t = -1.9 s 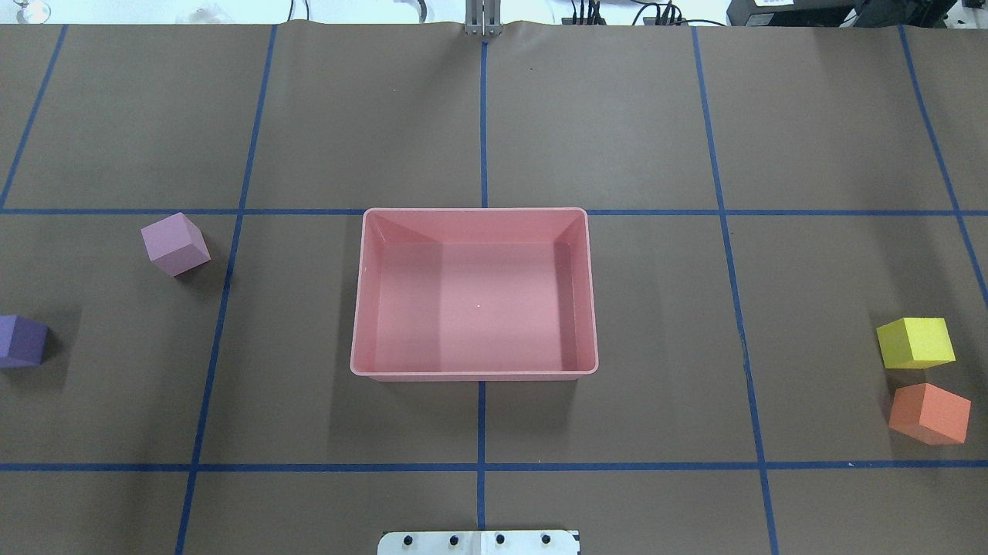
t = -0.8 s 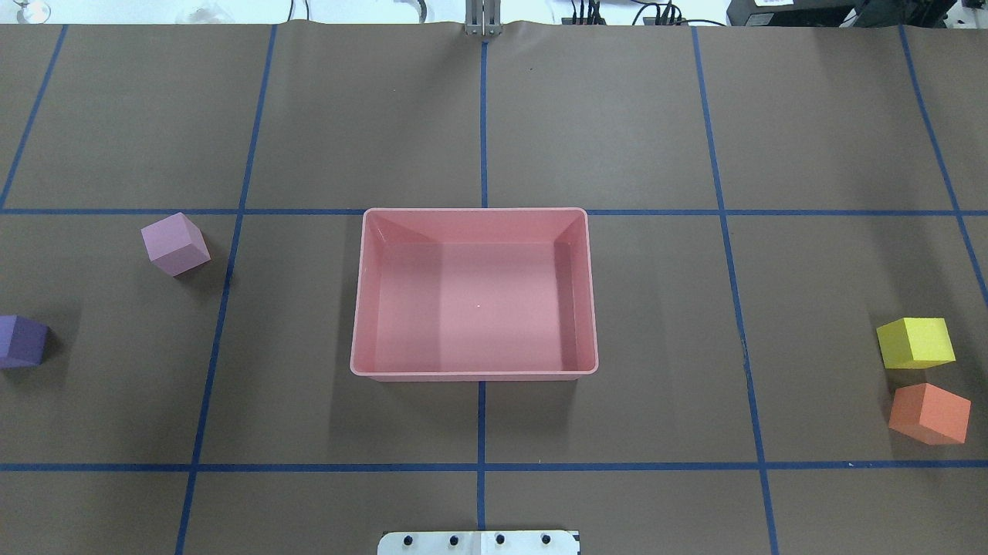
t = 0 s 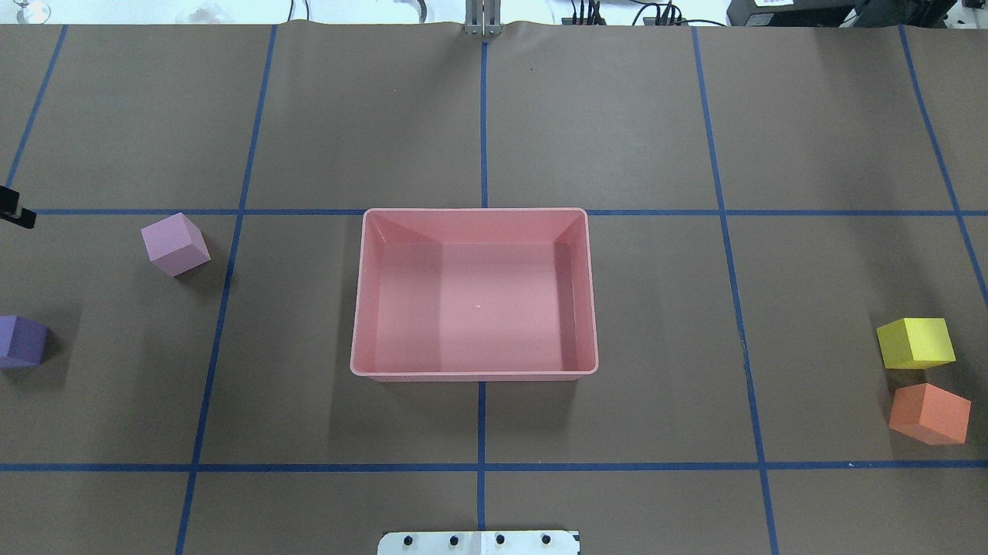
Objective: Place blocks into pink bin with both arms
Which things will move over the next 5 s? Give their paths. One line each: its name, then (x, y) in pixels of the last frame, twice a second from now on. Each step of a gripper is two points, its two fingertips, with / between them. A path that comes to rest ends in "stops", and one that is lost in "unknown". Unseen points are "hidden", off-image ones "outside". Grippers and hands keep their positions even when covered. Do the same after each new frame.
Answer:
light pink block: (176, 244) (176, 244) (176, 244) (176, 244) (181, 242) (202, 235) (261, 226) (402, 287) (439, 302) (432, 294) (425, 285)
robot's left gripper: outside/(27, 221) (80, 239)/(140, 222) (123, 231)/(179, 215) (140, 239)/(195, 224) (154, 247)/(202, 236) (185, 237)/(221, 229) (241, 218)/(280, 207) (371, 261)/(416, 248) (372, 278)/(439, 264) (177, 226)/(242, 235) (64, 195)/(125, 214)
robot's right gripper: outside outside outside outside outside outside (960, 182)/outside (889, 200)/(945, 199) (897, 247)/(955, 247) (921, 294)/(979, 294) (905, 312)/(963, 313)

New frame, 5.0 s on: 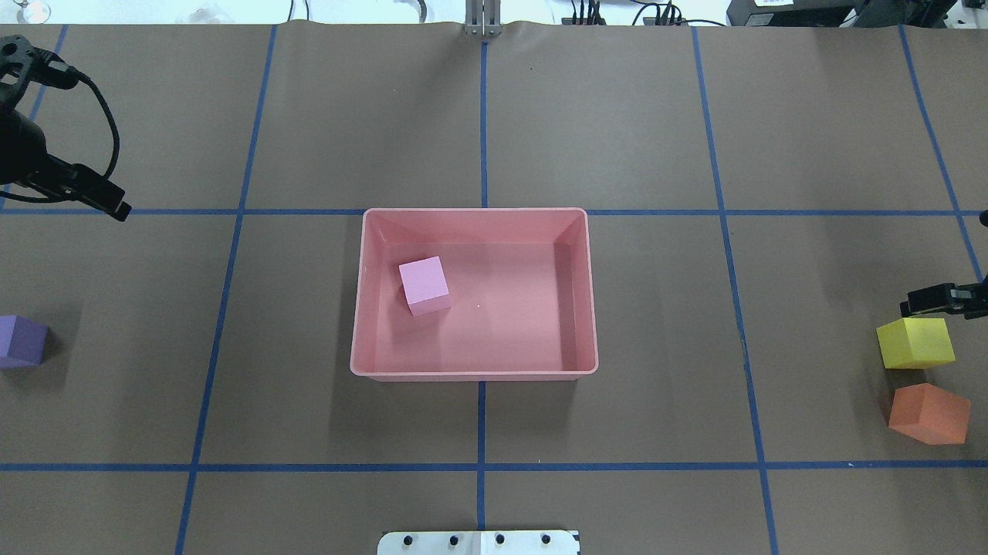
yellow block: (915, 342) (915, 342) (909, 337) (855, 279) (767, 220) (669, 244) (569, 304) (546, 310) (541, 303) stops
robot's left gripper: (65, 195)/(125, 214) (60, 196)/(120, 215) (59, 198)/(119, 216) (55, 201)/(116, 220) (8, 212)/(64, 236) outside outside outside outside outside outside
robot's right gripper: (905, 311)/(964, 312) (897, 342)/(956, 338) (895, 347)/(941, 344) (842, 293)/(877, 291) (756, 207)/(794, 213) (605, 233)/(646, 242) (536, 286)/(583, 293) (559, 244)/(627, 251) (643, 170)/(712, 171) (742, 145)/(808, 137) (790, 156)/(855, 145)

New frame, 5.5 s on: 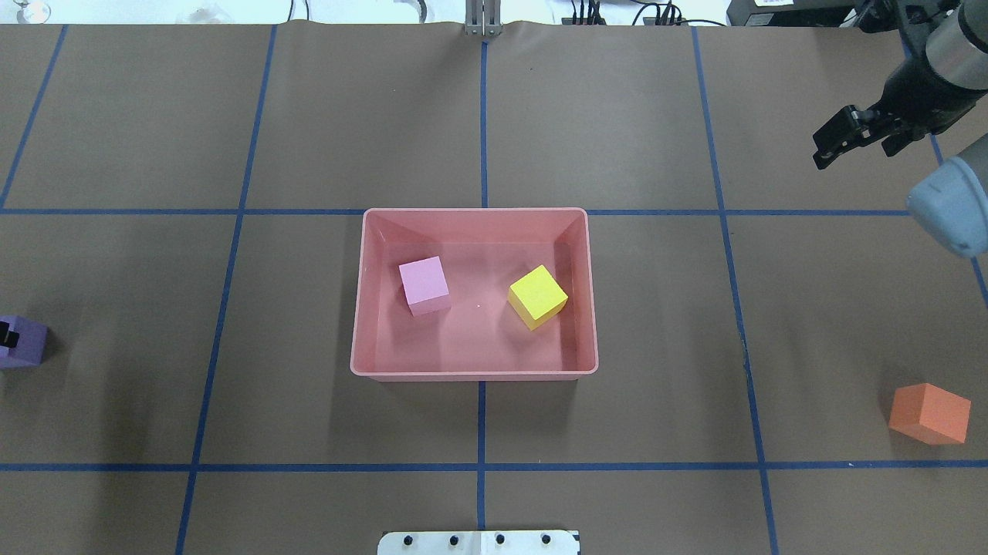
purple block: (20, 341) (25, 338) (53, 321) (118, 289) (286, 259) (451, 306) (517, 343) (526, 342) stops
robot's left gripper: outside/(13, 340) outside/(24, 336) (7, 324)/(41, 327) (91, 275)/(127, 275) (280, 250)/(320, 243) (402, 267)/(458, 254) (374, 269)/(444, 254) (337, 266)/(406, 254) stops
robot's right gripper: (819, 163)/(883, 151) (824, 167)/(888, 155) (853, 190)/(915, 175) (915, 229)/(975, 210) (942, 274)/outside (945, 318)/outside (917, 361)/(975, 371) (938, 379)/outside (918, 378)/(978, 400) (913, 394)/(975, 415) (911, 407)/(973, 424)

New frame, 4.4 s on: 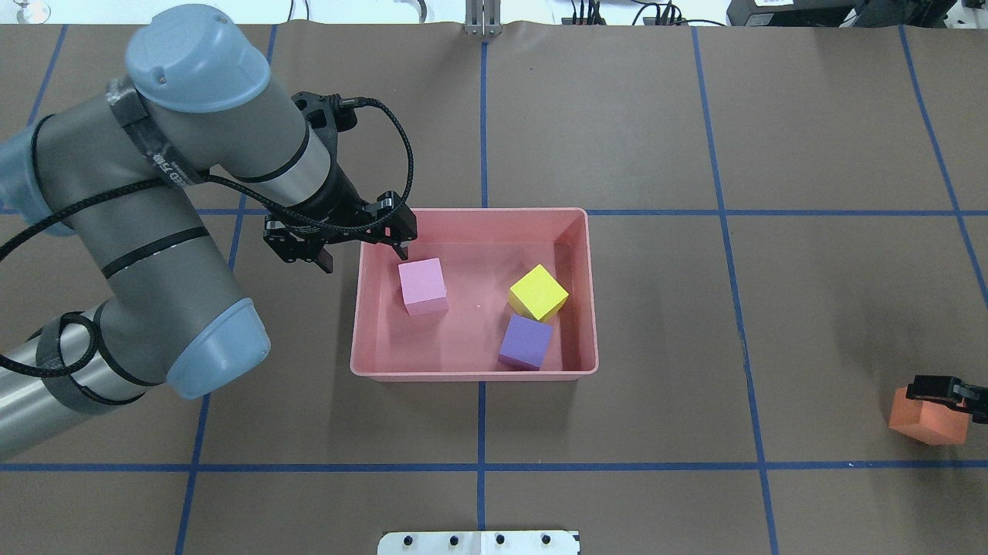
orange block: (929, 413) (931, 415) (882, 381) (828, 344) (762, 311) (653, 290) (544, 269) (462, 253) stops
robot's left gripper: (334, 265)/(402, 253) (334, 265)/(402, 254) (332, 262)/(400, 251) (228, 219)/(293, 220) (38, 172)/(97, 195) outside outside outside outside outside outside
robot's right gripper: (912, 391)/(974, 413) (912, 406)/(975, 424) (895, 406)/(936, 417) (838, 370)/(875, 383) (739, 286)/(774, 301) (612, 212)/(651, 230) (509, 219)/(551, 237) (473, 234)/(537, 258) (554, 194)/(621, 211) (746, 141)/(811, 138) (896, 120)/(957, 108)

